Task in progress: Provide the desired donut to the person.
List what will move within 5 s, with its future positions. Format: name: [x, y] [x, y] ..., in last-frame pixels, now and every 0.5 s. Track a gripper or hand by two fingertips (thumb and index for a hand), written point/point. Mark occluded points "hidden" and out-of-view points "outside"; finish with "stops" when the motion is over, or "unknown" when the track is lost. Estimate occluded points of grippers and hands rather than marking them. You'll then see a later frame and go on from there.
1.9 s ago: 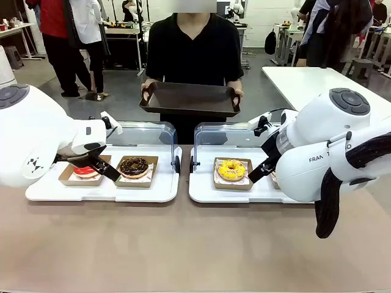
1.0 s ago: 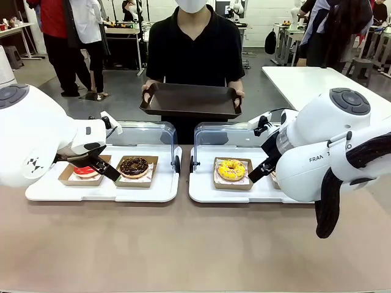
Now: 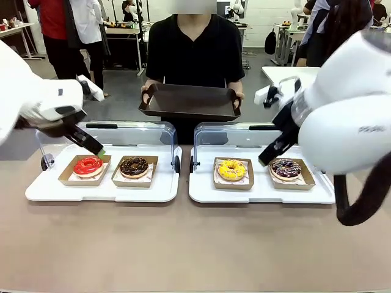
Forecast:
hand on the left: [143, 89]/[146, 102] [143, 88]/[146, 101] [143, 88]/[146, 100] [143, 87]/[146, 100] [142, 88]/[146, 100] [144, 89]/[146, 101] [152, 90]/[147, 101] stops
hand on the right: [241, 95]/[236, 107] [241, 94]/[237, 106] [241, 93]/[237, 104] [241, 92]/[236, 104] [241, 92]/[236, 104] [240, 92]/[236, 104] [239, 91]/[237, 103] [238, 88]/[238, 99] [236, 81]/[241, 88] [229, 98]/[232, 113] [225, 104]/[226, 122]
robot's left gripper: [103, 156]/[82, 143] [89, 140]/[67, 124] [90, 143]/[69, 128] [57, 112]/[51, 110] [10, 113]/[18, 108] outside outside stops
robot's right gripper: [284, 148]/[262, 164] [293, 127]/[269, 146] [294, 127]/[269, 145] [314, 95]/[303, 97] [349, 101]/[361, 106] [381, 105]/outside [390, 102]/outside stops

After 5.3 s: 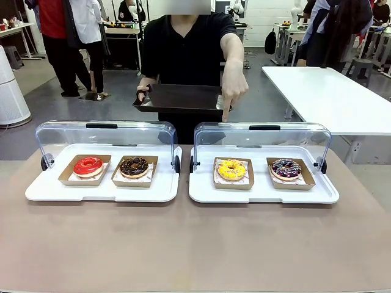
robot's right gripper: outside outside [334, 92]/[345, 101] [286, 130]/[292, 146] [277, 147]/[283, 165] [278, 144]/[284, 162] [273, 141]/[278, 161] [252, 161]/[253, 183] [249, 166]/[248, 186] [248, 166]/[248, 186] [246, 172]/[248, 193]

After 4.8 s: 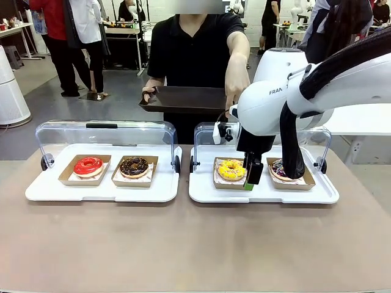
hand on the right: [227, 99]/[227, 117] [227, 99]/[228, 117] [227, 100]/[228, 118] [231, 101]/[228, 118] [235, 102]/[228, 118] [235, 103]/[227, 118] [235, 104]/[226, 118] [235, 103]/[226, 118] [235, 103]/[225, 117] [235, 103]/[225, 117] [230, 76]/[222, 77]
robot's right gripper: [246, 169]/[247, 189] [245, 173]/[248, 193] [246, 174]/[248, 193] [247, 173]/[248, 191] [243, 172]/[244, 190] [241, 172]/[242, 191] [244, 174]/[243, 192] [245, 174]/[244, 192] [246, 185]/[246, 189] stops

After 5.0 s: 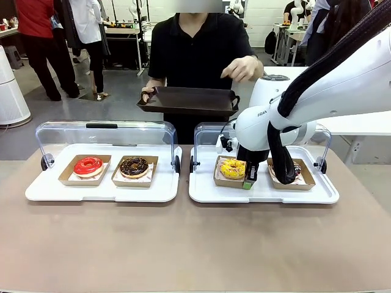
yellow donut in cardboard box: [233, 172] [232, 166] [230, 159] [226, 136] [222, 116] [221, 115] [221, 115] [221, 115] [220, 112] [215, 95] [214, 89]
dark brown serving tray: [188, 101] [189, 101] [189, 101] [190, 100] [190, 98] [188, 98] [184, 103] [182, 112] stops
hand on the left: [153, 90]/[146, 101] [152, 90]/[146, 100] [152, 89]/[147, 100] [150, 87]/[145, 98] [147, 86]/[143, 98] [144, 85]/[139, 98] [132, 88]/[129, 104] [124, 97]/[124, 114] stops
hand on the right: [230, 76]/[222, 77] [234, 83]/[228, 88] [237, 90]/[233, 99] [239, 91]/[237, 104] [237, 88]/[238, 101] [238, 87]/[239, 101] [241, 91]/[241, 106] [246, 98]/[244, 115] stops
robot's right gripper: [246, 187]/[246, 187] [242, 186]/[242, 186] [248, 172]/[248, 172] [247, 140]/[247, 141] [243, 121]/[243, 121] [243, 120]/[243, 121] [243, 120]/[243, 121] [243, 120]/[243, 121] [241, 115]/[241, 116] [229, 89]/[229, 89] [236, 94]/[236, 95]

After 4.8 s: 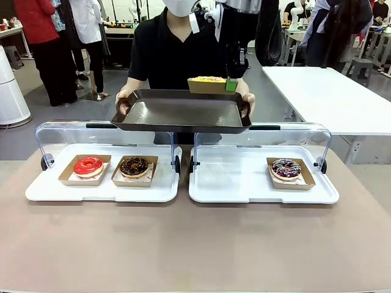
yellow donut in cardboard box: [212, 85] [217, 94] [223, 104] [224, 110] [223, 111] [221, 110] [221, 108] [223, 101] [226, 96] stops
dark brown serving tray: [182, 111] [182, 111] [182, 111] [181, 112] [180, 111] [179, 111] [179, 109] [184, 101] [192, 97] [195, 99] [196, 99]
hand on the left: [124, 96]/[124, 113] [124, 96]/[124, 113] [124, 96]/[124, 112] [123, 96]/[123, 113] [121, 96]/[122, 114] [120, 97]/[121, 114] [120, 95]/[121, 111] [128, 88]/[129, 104] [140, 85]/[140, 99] [146, 87]/[146, 100] [148, 87]/[149, 100]
hand on the right: [248, 97]/[244, 115] [249, 98]/[245, 115] [249, 98]/[245, 115] [249, 99]/[246, 115] [248, 100]/[245, 115] [245, 98]/[245, 114] [243, 95]/[245, 112] [242, 89]/[245, 103] [240, 85]/[244, 98] [241, 86]/[244, 100] [243, 88]/[246, 100]
robot's right gripper: [231, 90]/[231, 90] [237, 102]/[237, 102] [240, 108]/[241, 111] [237, 107]/[239, 113] [236, 101]/[241, 113] [237, 99]/[242, 112] [286, 100]/[295, 118] [314, 127]/[323, 148] [313, 126]/[323, 148] [315, 126]/[325, 146] [343, 107]/[365, 129]

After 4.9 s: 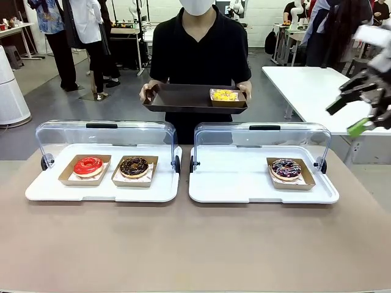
yellow donut in cardboard box: [227, 98] [230, 99] [233, 99] [232, 99] [231, 98] [229, 98] [225, 98] [219, 99] [216, 99] [216, 99] [223, 100]
dark brown serving tray: [195, 99] [199, 100] [201, 100] [200, 100] [199, 100] [198, 100] [194, 100] [188, 101] [185, 101] [185, 101] [191, 101]
hand on the left: [147, 87]/[148, 100] [150, 88]/[150, 101] [146, 89]/[145, 102] [119, 86]/[114, 100] [92, 83]/[82, 98] [79, 92]/[71, 110] [75, 101]/[70, 120] [70, 102]/[65, 122] [67, 102]/[63, 122] [67, 101]/[64, 121] [73, 100]/[70, 120]
hand on the right: [243, 87]/[245, 100] [246, 89]/[248, 101] [248, 91]/[250, 102] [247, 90]/[248, 101] [246, 89]/[247, 101] [244, 89]/[245, 100] [239, 89]/[241, 100] [234, 89]/[235, 100] [232, 90]/[233, 101] [232, 90]/[233, 101] [239, 90]/[240, 101]
robot's left gripper: outside outside outside outside outside outside outside outside outside outside/[8, 123] [15, 177]/[35, 155]
robot's right gripper: [333, 111]/[354, 132] [383, 110]/outside outside outside stops

